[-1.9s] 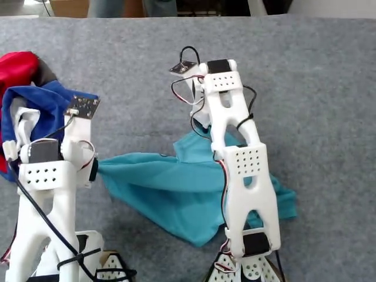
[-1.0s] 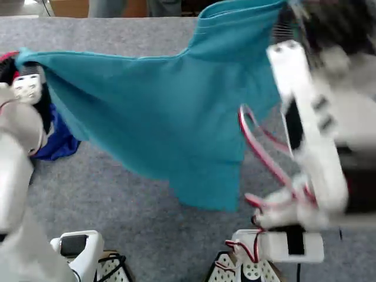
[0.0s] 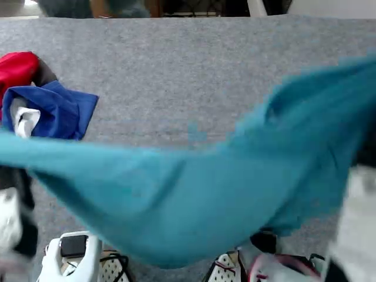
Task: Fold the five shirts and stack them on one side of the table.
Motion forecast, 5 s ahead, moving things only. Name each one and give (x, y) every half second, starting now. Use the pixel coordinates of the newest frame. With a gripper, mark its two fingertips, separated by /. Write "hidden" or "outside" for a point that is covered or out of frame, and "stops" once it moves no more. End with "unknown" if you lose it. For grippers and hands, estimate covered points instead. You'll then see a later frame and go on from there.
teal printed T-shirt: (209, 170) (183, 107) (182, 103) (183, 106) (185, 130) (187, 138) (188, 143) (189, 144) (188, 145) (187, 146) (185, 147)
left gripper: (0, 150)/(0, 150) (56, 68)/(60, 68) (81, 43)/(85, 45) (90, 57)/(94, 58) (101, 91)/(106, 92) (98, 130)/(103, 131) (97, 150)/(102, 151) (105, 167)/(110, 168) (106, 171)/(111, 172) (91, 160)/(100, 162) (77, 151)/(90, 152)
right gripper: (375, 88)/(375, 88) (286, 0)/(293, 0) (257, 0)/(263, 0) (258, 9)/(264, 8) (253, 61)/(258, 59) (254, 120)/(259, 118) (261, 164)/(265, 162) (261, 177)/(266, 175) (264, 181)/(268, 179) (258, 182)/(264, 179) (248, 181)/(255, 178)

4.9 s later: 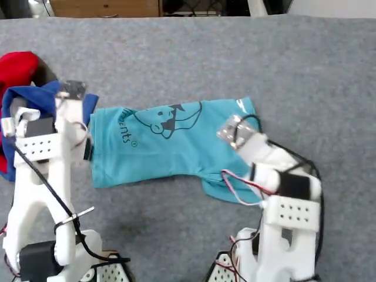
left gripper: (76, 150)/(89, 152) (82, 156)/(93, 155) (84, 159)/(95, 157) (81, 145)/(93, 143) (90, 120)/(102, 117) (90, 119)/(96, 117) (82, 108)/(93, 104) (88, 112)/(100, 109) (96, 122)/(109, 120) (105, 132)/(118, 131) (103, 143)/(112, 142)
right gripper: (253, 182)/(260, 179) (230, 179)/(239, 174) (216, 192)/(227, 186) (240, 144)/(253, 139) (234, 107)/(248, 103) (250, 107)/(257, 105) (249, 95)/(260, 93) (253, 102)/(265, 100) (260, 115)/(271, 113) (266, 127)/(277, 127) (263, 136)/(271, 135)

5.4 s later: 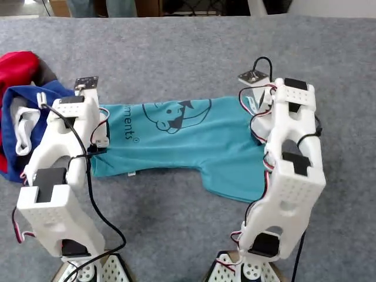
teal printed T-shirt: (186, 142) (186, 143) (186, 143) (185, 143) (185, 143) (185, 142) (185, 142) (183, 140) (181, 138) (177, 135) (177, 135)
left gripper: (99, 152)/(104, 151) (99, 121)/(110, 120) (93, 117)/(102, 114) (87, 115)/(96, 112) (77, 135)/(86, 132) (72, 149)/(81, 146) stops
right gripper: (258, 143)/(263, 142) (263, 120)/(274, 117) (260, 133)/(270, 131) (255, 158)/(266, 155) (241, 187)/(253, 184) (232, 198)/(243, 195) (231, 195)/(238, 192) (232, 185)/(237, 183) (233, 172)/(237, 169) (230, 125)/(235, 122) (228, 125)/(233, 122)

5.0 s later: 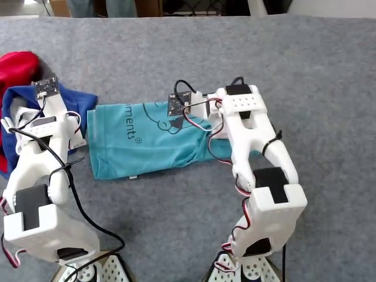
left gripper: (73, 149)/(81, 145) (73, 149)/(81, 145) (73, 149)/(81, 145) (74, 148)/(82, 145) (75, 148)/(82, 145) (91, 147)/(100, 145) (114, 153)/(126, 153) (111, 164)/(122, 163) (106, 162)/(114, 162) (101, 157)/(107, 157) (93, 137)/(100, 136)
right gripper: (228, 125)/(233, 122) (234, 128)/(239, 124) (240, 130)/(246, 126) (246, 124)/(252, 120) (247, 119)/(255, 114) (234, 110)/(245, 106) (245, 103)/(257, 99) (256, 110)/(267, 108) (256, 112)/(265, 110) (256, 113)/(262, 112) (255, 110)/(261, 108)

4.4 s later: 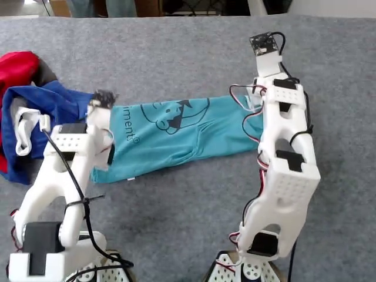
left gripper: (102, 161)/(108, 162) (95, 141)/(102, 140) (87, 121)/(95, 119) (88, 107)/(100, 102) (95, 115)/(102, 113) (91, 119)/(96, 118) (87, 116)/(97, 113) (87, 128)/(100, 126) (87, 140)/(104, 140) (86, 150)/(106, 151) (82, 150)/(105, 150)
right gripper: (256, 114)/(263, 112) (255, 111)/(261, 109) (254, 107)/(260, 105) (254, 106)/(260, 105) (253, 106)/(259, 105) (253, 106)/(259, 105) (253, 106)/(260, 104) (260, 101)/(269, 99) (268, 97)/(279, 94) (274, 93)/(286, 90) (274, 93)/(286, 90)

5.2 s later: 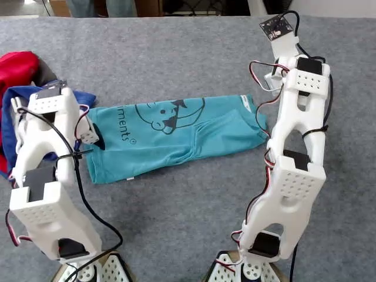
teal printed T-shirt: (173, 135) (172, 135) (171, 136) (179, 133) (197, 131) (209, 130) (215, 129) (219, 130) (223, 130) (226, 131) (227, 131)
left gripper: (81, 150)/(104, 149) (85, 148)/(101, 148) (90, 146)/(98, 146) (113, 133)/(118, 133) (166, 118)/(171, 119) (208, 117)/(212, 118) (234, 125)/(239, 126) (219, 125)/(224, 126) (175, 120)/(181, 121) (131, 115)/(137, 117) (119, 112)/(126, 114)
right gripper: (274, 93)/(286, 90) (274, 93)/(286, 90) (274, 93)/(286, 90) (312, 91)/(324, 90) (360, 96)/(365, 97) outside outside outside outside (219, 107)/(231, 104) (229, 118)/(238, 116)

